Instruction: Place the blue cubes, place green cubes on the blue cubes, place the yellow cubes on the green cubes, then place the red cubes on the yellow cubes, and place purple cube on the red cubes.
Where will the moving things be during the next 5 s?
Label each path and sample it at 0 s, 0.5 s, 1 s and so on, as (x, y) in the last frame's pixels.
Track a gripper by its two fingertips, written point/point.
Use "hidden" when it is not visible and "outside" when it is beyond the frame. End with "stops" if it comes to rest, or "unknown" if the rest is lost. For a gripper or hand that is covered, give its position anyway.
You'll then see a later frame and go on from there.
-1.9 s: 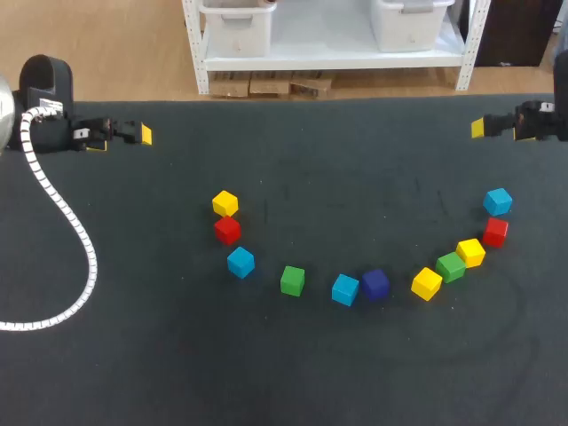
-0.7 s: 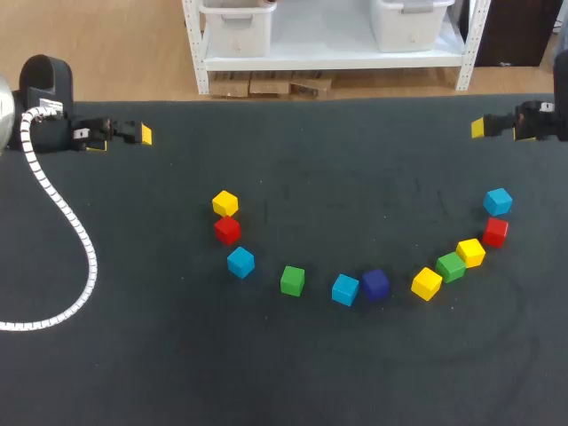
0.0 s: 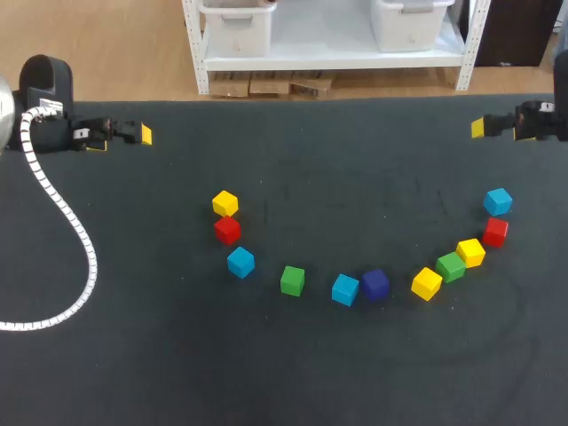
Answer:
light blue cube: (498, 201) (498, 201) (498, 201) (498, 201) (498, 201) (503, 201) (489, 186) (451, 172) (424, 183) (396, 193) (377, 218)
robot's right gripper: (476, 133)/(516, 136) (484, 143)/(525, 144) (470, 170)/(517, 163) (466, 177)/(514, 168) (482, 193)/(520, 184) (490, 205)/(510, 199) (480, 192)/(493, 186) (430, 179)/(437, 167) (391, 199)/(391, 185) (382, 210)/(378, 196) (374, 214)/(370, 196)

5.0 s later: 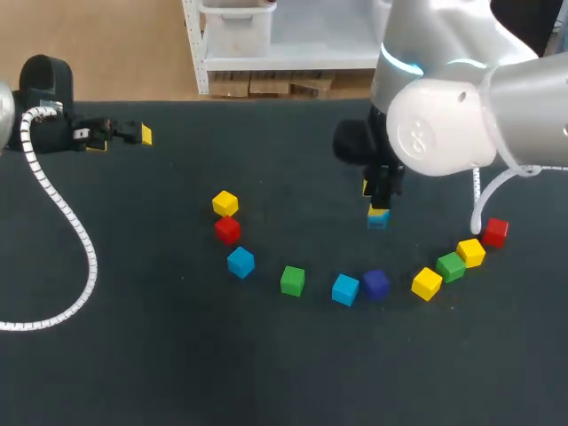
light blue cube: (378, 217) (359, 232) (359, 232) (359, 232) (359, 232) (359, 232) (357, 226) (356, 220) (354, 213) stops
robot's right gripper: (374, 213)/(370, 196) (379, 222)/(373, 185) (380, 229)/(370, 194) (371, 245)/(361, 221) (369, 245)/(358, 216) (370, 249)/(353, 207) (365, 236)/(354, 210) (366, 227)/(363, 213) (358, 219)/(357, 205) (360, 217)/(359, 203) (362, 217)/(366, 181)

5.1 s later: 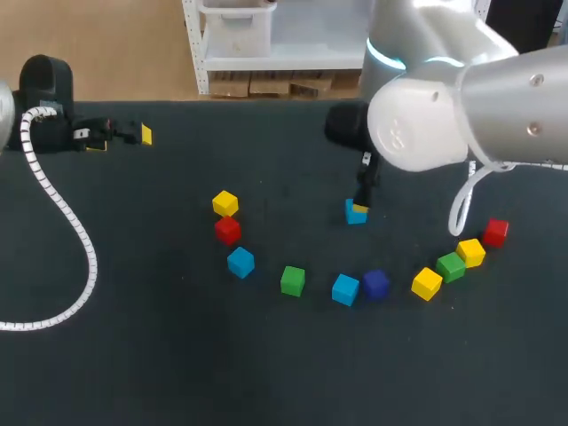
light blue cube: (345, 290) (345, 290) (345, 290) (345, 290) (345, 286) (345, 282) (340, 258) (334, 233) (328, 211) (325, 208) (325, 207)
robot's right gripper: (361, 210)/(370, 175) (368, 217)/(383, 182) (357, 257)/(373, 220) (353, 295)/(368, 254) (343, 311)/(356, 268) (349, 293)/(355, 275) (343, 274)/(343, 259) (341, 240)/(339, 225) (333, 218)/(333, 204) stops

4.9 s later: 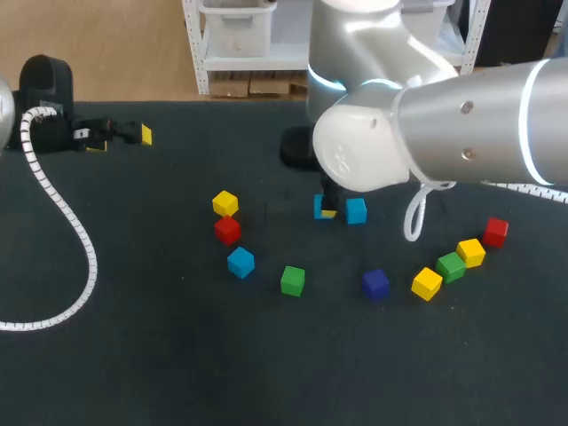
robot's right gripper: (329, 214)/(329, 201) (337, 217)/(338, 204) (336, 226)/(338, 196) (353, 217)/(355, 180) (354, 216)/(355, 192) (356, 214)/(356, 197) (356, 214)/(356, 202) (355, 217)/(354, 203) (349, 221)/(347, 185) (335, 221)/(332, 185) (334, 212)/(333, 194)

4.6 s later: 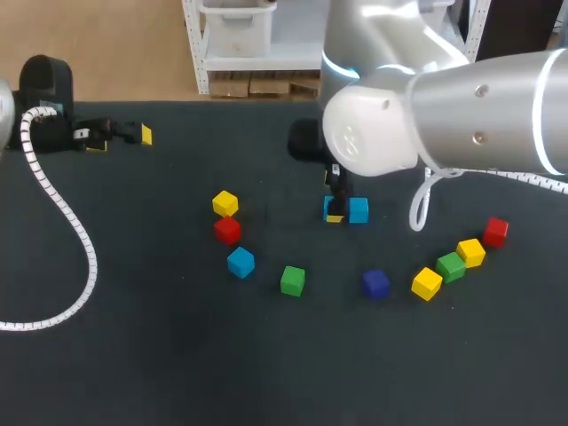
robot's right gripper: (334, 220)/(332, 185) (334, 212)/(333, 195) (337, 211)/(336, 199) (337, 212)/(336, 200) (338, 212)/(337, 200) (340, 212)/(339, 200) (340, 212)/(339, 200) (340, 216)/(339, 196) (340, 221)/(336, 185) (332, 206)/(329, 169) (339, 169)/(349, 133)

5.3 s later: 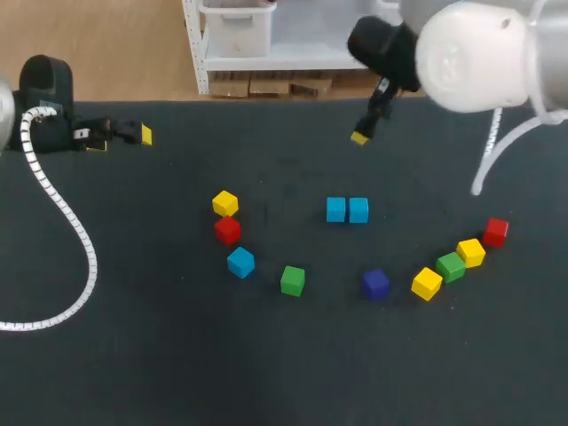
robot's left gripper: (104, 145)/(146, 140) (104, 145)/(146, 140) (104, 145)/(146, 140) (104, 145)/(146, 140) (104, 145)/(146, 140) (104, 145)/(146, 140) (106, 143)/(148, 139) (154, 143)/(192, 162) (184, 173)/(206, 214) (212, 202)/(213, 251) (240, 238)/(218, 283)
robot's right gripper: (360, 139)/(378, 106) (399, 110)/(426, 80) (423, 126)/(452, 96) (459, 120)/(494, 92) (468, 128)/(504, 100) stops

